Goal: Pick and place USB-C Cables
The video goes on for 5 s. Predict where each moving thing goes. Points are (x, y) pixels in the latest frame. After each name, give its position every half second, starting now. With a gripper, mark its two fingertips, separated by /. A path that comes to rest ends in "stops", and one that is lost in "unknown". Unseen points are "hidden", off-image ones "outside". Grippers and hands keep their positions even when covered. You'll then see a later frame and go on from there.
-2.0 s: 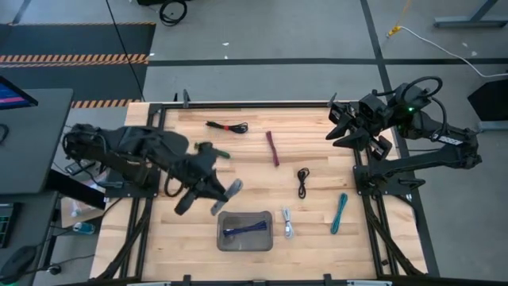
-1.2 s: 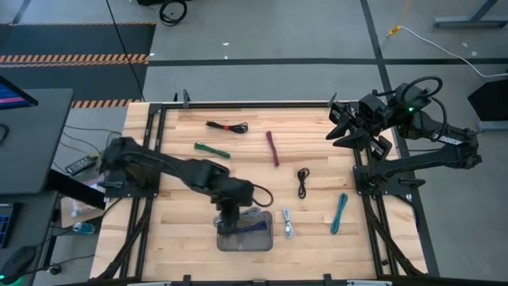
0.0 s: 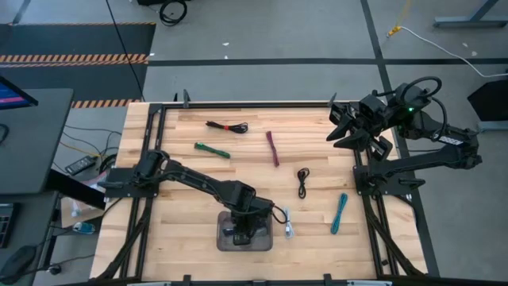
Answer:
gray coiled cable: (245, 241) (245, 243) (245, 243) (245, 243) (245, 243) (245, 243) (245, 243) (245, 242) (252, 221) (256, 210) (259, 205)
translucent gray plastic container: (245, 231) (245, 231) (245, 231) (245, 231) (245, 231) (245, 231) (245, 231) (245, 230) (251, 208) (255, 197) (257, 191)
dark blue coiled cable: (245, 229) (245, 228) (245, 228) (245, 228) (245, 228) (245, 228) (245, 228) (245, 227) (251, 206) (254, 196) (256, 191)
robot's left gripper: (244, 228)/(244, 234) (247, 217)/(247, 224) (246, 216)/(247, 224) (247, 201)/(247, 208) (246, 206)/(247, 214) (249, 203)/(250, 211) (247, 207)/(248, 214) (245, 207)/(246, 214) (251, 194)/(251, 195) (257, 173)/(257, 174) (258, 176)/(258, 182)

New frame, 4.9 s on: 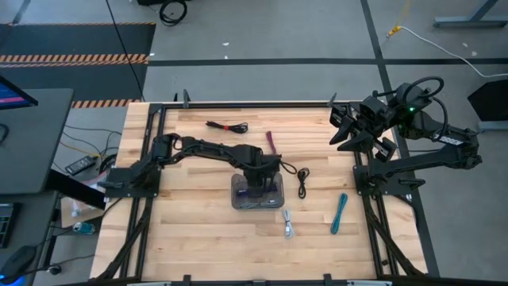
black coiled cable: (302, 183) (302, 183) (302, 183) (302, 183) (302, 183) (302, 183) (302, 183) (301, 180) (291, 169) (282, 157) (274, 152)
robot's left gripper: (258, 177)/(258, 182) (260, 163)/(262, 173) (252, 155)/(255, 166) (245, 162)/(247, 174) (221, 140)/(227, 151) (217, 134)/(223, 145) stops
robot's right gripper: (338, 148)/(331, 142) (333, 146)/(327, 140) (319, 154)/(319, 150) (316, 166)/(318, 161) (310, 171)/(312, 167) (308, 175)/(310, 171) (307, 174)/(310, 168) (303, 174)/(306, 169) (305, 171)/(305, 170) (308, 133)/(308, 132) (282, 147)/(282, 147)

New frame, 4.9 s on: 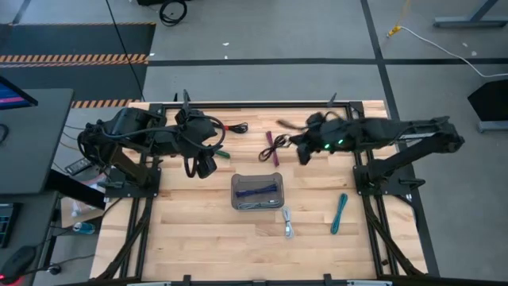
black coiled cable: (275, 148) (269, 169) (263, 189) (262, 197) stops
robot's right gripper: (289, 140)/(289, 140) (272, 181)/(272, 181) (274, 189)/(275, 189) (270, 191)/(273, 188) (272, 153)/(275, 150) (270, 149)/(275, 144) (271, 152)/(278, 146) (269, 155)/(275, 150) (275, 154)/(278, 151) (277, 150)/(277, 150) (278, 138)/(278, 138)

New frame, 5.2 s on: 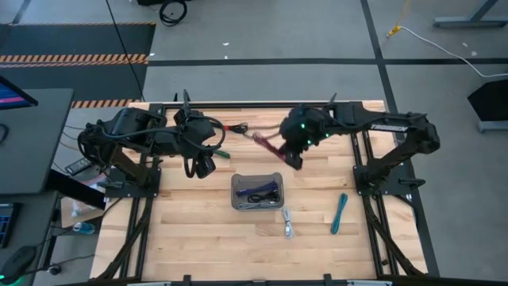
maroon coiled cable: (271, 149) (262, 176) (256, 193) stops
robot's right gripper: (279, 152)/(279, 152) (273, 186)/(273, 186) (265, 198)/(265, 198) (263, 191)/(263, 191) (264, 192)/(263, 189) (275, 183)/(275, 180) (305, 187)/(307, 184) (296, 222)/(299, 220) (289, 235)/(297, 230) (287, 237)/(296, 232) (285, 233)/(294, 229)

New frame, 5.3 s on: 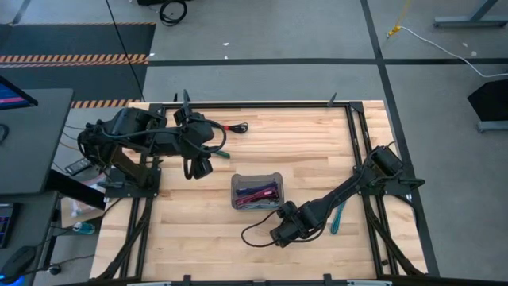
white coiled cable: hidden hidden hidden hidden (273, 197) (262, 180) (263, 188) (261, 191) (256, 191) (260, 190) (260, 195)
robot's right gripper: (285, 235)/(294, 230) (286, 232)/(295, 227) (287, 233)/(294, 229) (286, 246)/(287, 245) (284, 205)/(284, 203) (272, 183)/(271, 182) (276, 194)/(276, 192) (267, 199)/(266, 198) (266, 197)/(266, 195) (271, 195)/(271, 194) (270, 197)/(269, 191)

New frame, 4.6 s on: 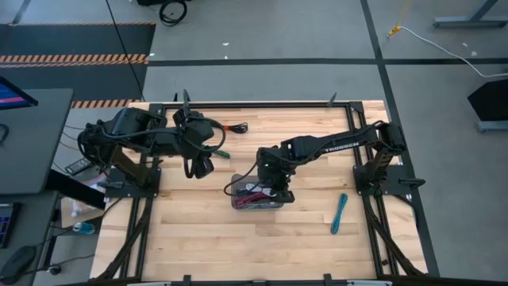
white coiled cable: (260, 190) (260, 196) (260, 202) stops
teal coiled cable: (339, 214) (339, 214) (339, 214) (339, 214) (339, 214) (339, 214) (338, 213) (328, 205) (294, 180) (270, 176) (262, 186)
robot's right gripper: (271, 195)/(271, 194) (270, 197)/(268, 191) (307, 202)/(308, 196) (323, 217)/(329, 212) (331, 229)/(341, 228) (333, 232)/(346, 232) (329, 228)/(340, 229) (332, 225)/(333, 225) (304, 203)/(305, 203) (279, 196)/(279, 195) (285, 194)/(285, 193)

